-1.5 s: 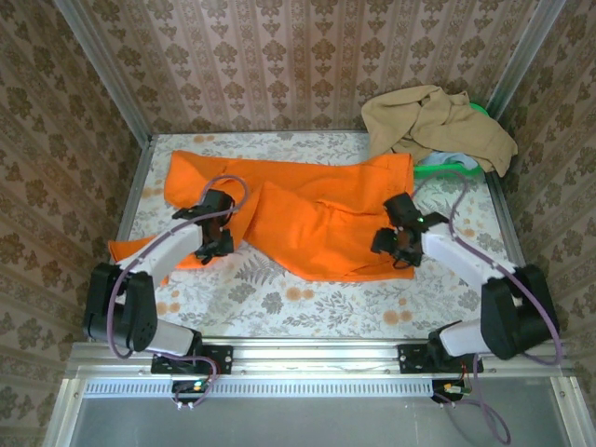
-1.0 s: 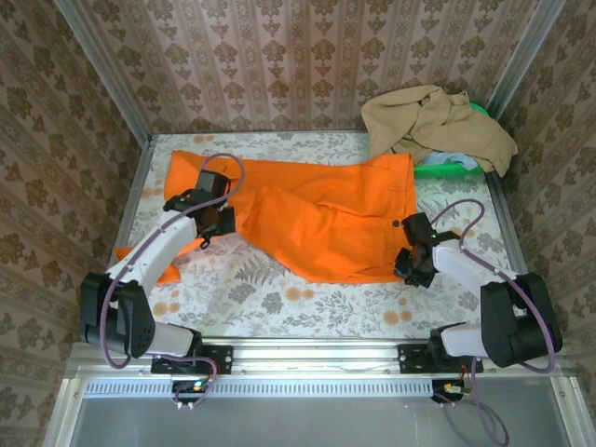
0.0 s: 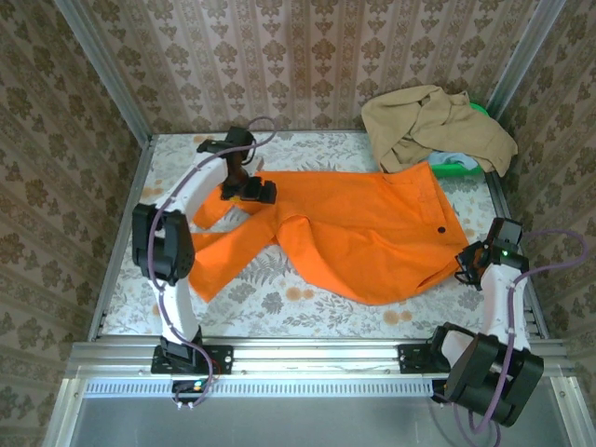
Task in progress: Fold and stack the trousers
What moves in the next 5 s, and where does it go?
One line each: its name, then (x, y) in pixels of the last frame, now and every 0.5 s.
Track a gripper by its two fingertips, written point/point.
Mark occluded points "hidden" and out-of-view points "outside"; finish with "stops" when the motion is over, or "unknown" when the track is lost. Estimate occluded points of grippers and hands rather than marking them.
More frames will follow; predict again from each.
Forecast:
orange trousers: (337, 229) (337, 229) (337, 228) (337, 228) (333, 226) (329, 224) stops
robot's left gripper: (242, 199)/(269, 201) (197, 279)/(222, 274) (215, 296)/(223, 292) (230, 230)/(230, 230) (190, 178)/(191, 177) (210, 145)/(213, 140) (176, 190)/(187, 170) (173, 198)/(177, 187) (180, 196)/(183, 189) (174, 199)/(175, 198) (175, 214)/(183, 201)
robot's right gripper: (465, 263)/(467, 267) (441, 251)/(445, 256) (437, 248)/(441, 252) (438, 248)/(441, 251) (441, 248)/(444, 251) (442, 247)/(445, 250) (436, 243)/(440, 247) stops

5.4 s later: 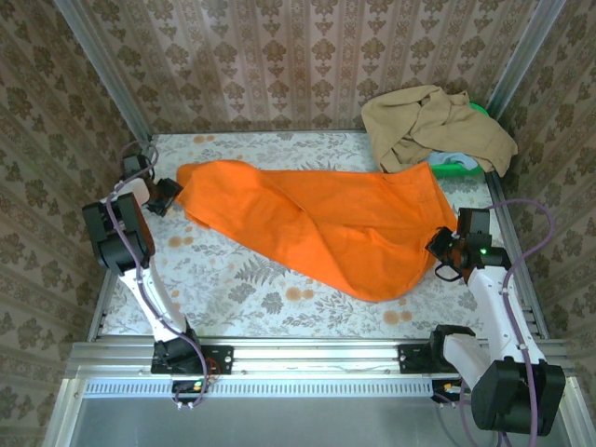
orange trousers: (326, 223) (326, 223) (327, 223) (325, 224) (320, 236) (317, 242) (316, 246) (314, 250) stops
robot's left gripper: (170, 206)/(179, 193) (172, 204)/(176, 199) (180, 197)/(181, 197) (136, 172)/(137, 172) (127, 230)/(127, 229) (149, 272)/(155, 262) (125, 234)/(141, 208) (242, 232)/(263, 220) (278, 253)/(298, 244) (281, 242)/(301, 235) (291, 254)/(310, 249)
robot's right gripper: (435, 244)/(437, 246) (436, 244)/(437, 245) (437, 243)/(438, 244) (441, 242)/(442, 243) (461, 231)/(461, 231) (455, 245)/(456, 245) (457, 229)/(467, 240) (396, 233)/(407, 238) (421, 265)/(431, 275) (418, 207)/(438, 217) (352, 235)/(367, 236)

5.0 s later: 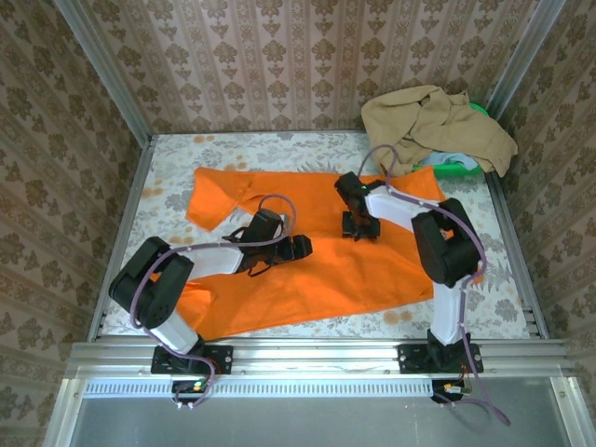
orange trousers: (314, 251) (333, 276) (333, 276) (333, 276) (333, 276) (333, 276) (332, 274) (331, 272) stops
robot's left gripper: (291, 254)/(310, 249) (288, 259)/(307, 254) (256, 189)/(273, 189) (262, 190)/(277, 195) (262, 205)/(273, 209) (259, 199)/(259, 200) (251, 208)/(251, 208) (217, 234)/(230, 235) (238, 218)/(253, 222) (233, 214)/(238, 216) (184, 177)/(185, 177)
robot's right gripper: (353, 235)/(367, 236) (391, 275)/(407, 280) (385, 225)/(401, 231) (376, 239)/(391, 245) (374, 238)/(389, 243) (374, 240)/(388, 245) (373, 242)/(388, 248) (370, 243)/(384, 248) stops

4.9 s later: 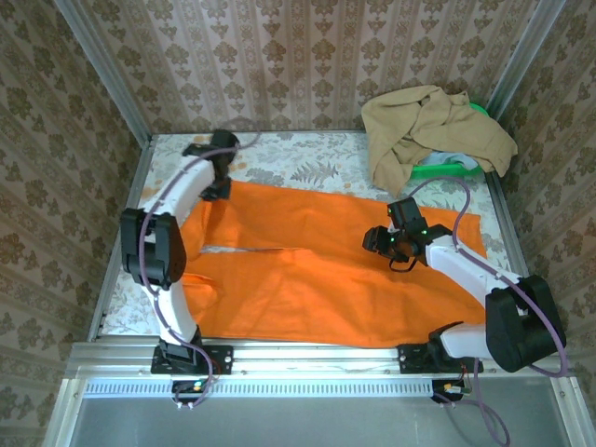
robot's left gripper: (207, 195)/(208, 195) (142, 159)/(168, 160) (147, 205)/(184, 196) (217, 285)/(240, 281) (220, 298)/(222, 298) (186, 289)/(187, 289) (104, 299)/(131, 261) (97, 258)/(132, 226) (120, 203)/(148, 178) (143, 202)/(167, 181) (208, 227)/(229, 213)
robot's right gripper: (367, 243)/(382, 249) (364, 244)/(379, 250) (351, 244)/(367, 247) (354, 250)/(372, 253) (355, 250)/(373, 252) (355, 251)/(371, 252) (351, 251)/(367, 252) (301, 254)/(319, 250) (195, 270)/(212, 259) (194, 287)/(208, 280) (316, 264)/(335, 262)

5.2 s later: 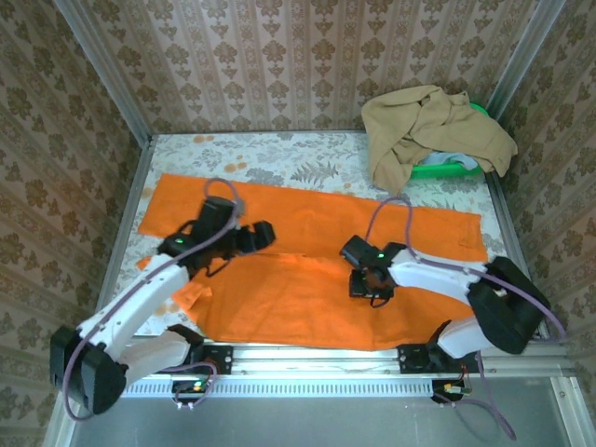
orange trousers: (323, 266) (333, 259) (352, 242) (352, 242) (352, 242) (352, 242) (353, 238) (349, 241) (344, 244) (340, 247) (338, 244)
robot's left gripper: (248, 242)/(271, 234) (306, 267)/(328, 264) (327, 247)/(349, 245) (239, 249)/(267, 240) (222, 290)/(243, 278) (232, 276)/(233, 274) (183, 251)/(183, 250) (174, 282)/(178, 278) (174, 291)/(186, 277) (226, 284)/(238, 276) (207, 279)/(215, 268)
robot's right gripper: (358, 290)/(375, 292) (392, 272)/(408, 279) (420, 246)/(435, 255) (375, 228)/(394, 231) (369, 240)/(387, 243) (371, 243)/(388, 246) (369, 243)/(386, 246) (361, 244)/(378, 248) (361, 244)/(378, 247) (373, 248)/(391, 252) (397, 241)/(416, 250)

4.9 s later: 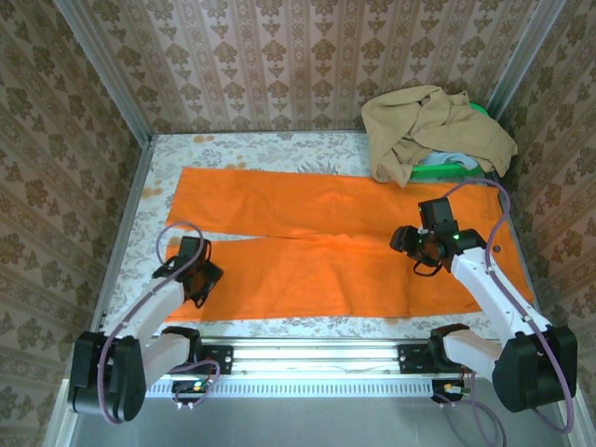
orange trousers: (339, 246) (332, 238) (326, 240) (326, 240) (326, 240) (325, 241) (325, 241) (327, 240) (328, 239) (327, 231) (325, 216)
robot's left gripper: (207, 286)/(215, 274) (198, 260)/(203, 250) (177, 265)/(184, 250) (145, 282)/(155, 259) (135, 296)/(138, 282) (137, 296)/(139, 283) (137, 289)/(137, 288) (140, 262)/(140, 262) (148, 245)/(148, 245) (150, 244)/(150, 243) (144, 215)/(144, 214)
robot's right gripper: (396, 242)/(415, 250) (398, 238)/(416, 248) (392, 226)/(409, 235) (388, 233)/(405, 242) (384, 235)/(401, 244) (383, 234)/(400, 242) (386, 232)/(403, 242) (454, 254)/(467, 276) (472, 288)/(481, 315) (469, 300)/(472, 309) (475, 285)/(476, 285)

